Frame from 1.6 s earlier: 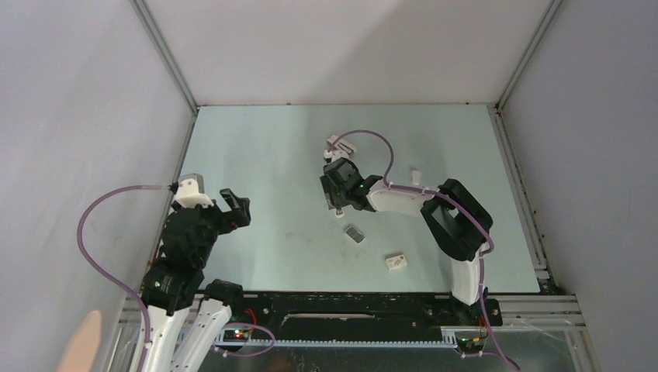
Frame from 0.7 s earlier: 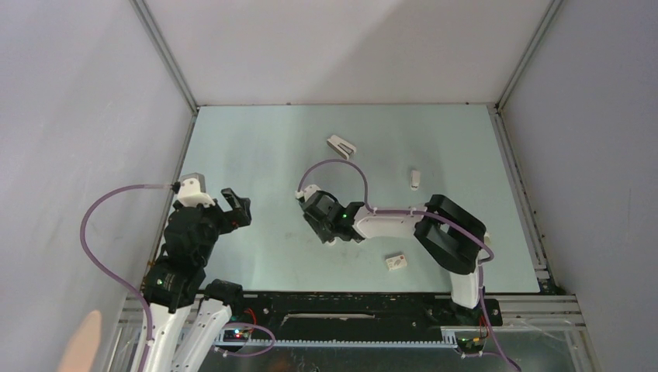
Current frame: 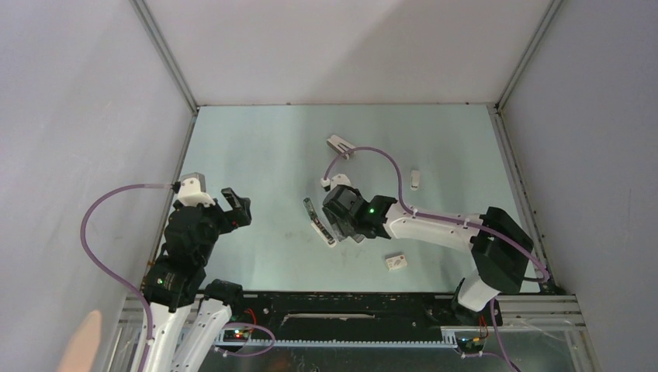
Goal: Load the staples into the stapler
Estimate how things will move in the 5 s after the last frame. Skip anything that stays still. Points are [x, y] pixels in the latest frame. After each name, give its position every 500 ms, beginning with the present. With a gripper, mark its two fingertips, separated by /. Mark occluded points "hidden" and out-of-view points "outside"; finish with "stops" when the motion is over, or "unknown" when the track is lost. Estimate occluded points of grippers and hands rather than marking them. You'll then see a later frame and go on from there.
robot's right gripper: [341, 229]/[357, 219] [352, 240]/[368, 230] [366, 232]/[383, 224] [357, 228]/[367, 222] [349, 231]/[356, 225] [351, 234]/[356, 230] [352, 234]/[354, 232] [355, 228]/[359, 225] [356, 230]/[360, 226] [357, 226]/[362, 223] [359, 222]/[363, 220]

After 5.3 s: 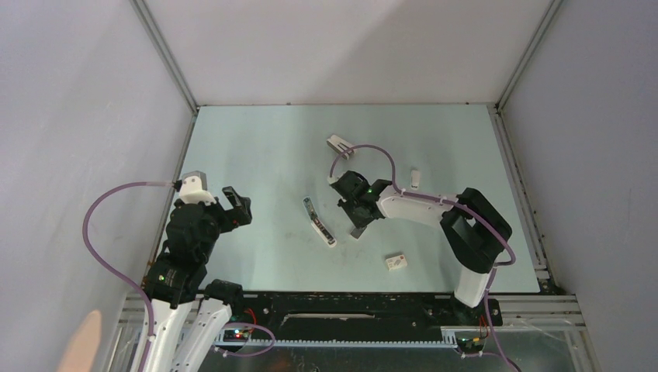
robot's right gripper: [359, 224]/[363, 221] [359, 225]/[363, 222] [359, 225]/[362, 223] [357, 225]/[358, 225] [355, 224]/[357, 222] [350, 229]/[356, 224] [349, 236]/[355, 230] stops

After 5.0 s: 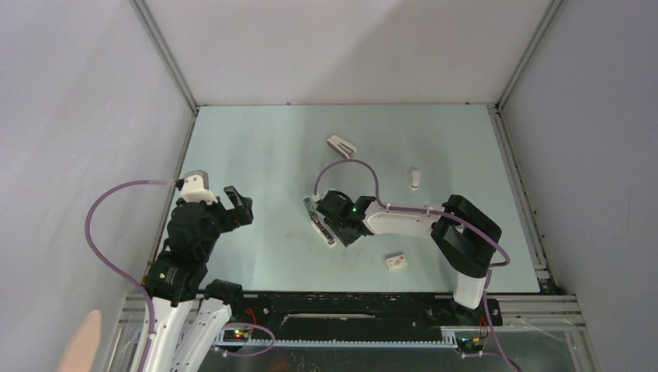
robot's right gripper: [347, 239]/[353, 234] [351, 240]/[356, 235] [351, 235]/[359, 228] [353, 228]/[357, 224] [353, 233]/[356, 230] [353, 234]/[357, 231] [353, 234]/[356, 232] [354, 232]/[356, 230] [338, 220]/[340, 218] [323, 222]/[325, 220] [322, 225]/[324, 224]

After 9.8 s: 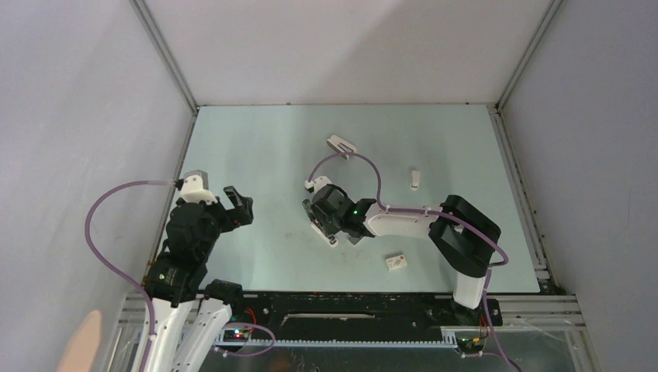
robot's left gripper: [219, 205]/[250, 198] [219, 205]/[250, 198] [226, 204]/[255, 197] [265, 202]/[286, 193] [284, 195]/[301, 186] [295, 197]/[308, 191] [306, 200]/[313, 198] [320, 216]/[329, 214] [297, 213]/[317, 207] [240, 203]/[267, 196] [224, 208]/[255, 207]
robot's right gripper: [323, 225]/[330, 220] [325, 228]/[332, 223] [329, 229]/[337, 223] [328, 240]/[337, 232] [326, 239]/[334, 233] [329, 238]/[332, 235] [329, 238]/[332, 235] [329, 237]/[331, 234] [327, 243]/[338, 235] [320, 231]/[338, 219] [325, 235]/[339, 225]

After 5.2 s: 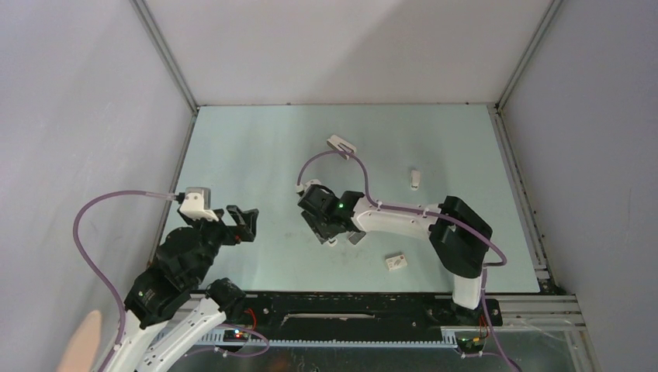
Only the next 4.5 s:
light blue stapler: [323, 230] [323, 230] [323, 230] hidden [385, 172] [392, 174] stops
robot's left gripper: [224, 209]/[256, 209] [222, 210]/[254, 207] [222, 209]/[253, 205] [221, 208]/[253, 204] [220, 208]/[251, 203] [219, 208]/[250, 203] [220, 208]/[251, 203] [220, 208]/[251, 203] [217, 208]/[248, 203] [196, 204]/[229, 197]
robot's right gripper: [323, 234]/[335, 226] [326, 235]/[332, 231] [327, 236]/[333, 231] [345, 198]/[352, 194] [382, 175]/[390, 175] [389, 178]/[396, 179] [395, 179]/[403, 180] [390, 178]/[412, 180] [418, 158]/[450, 166] [475, 178]/[510, 189]

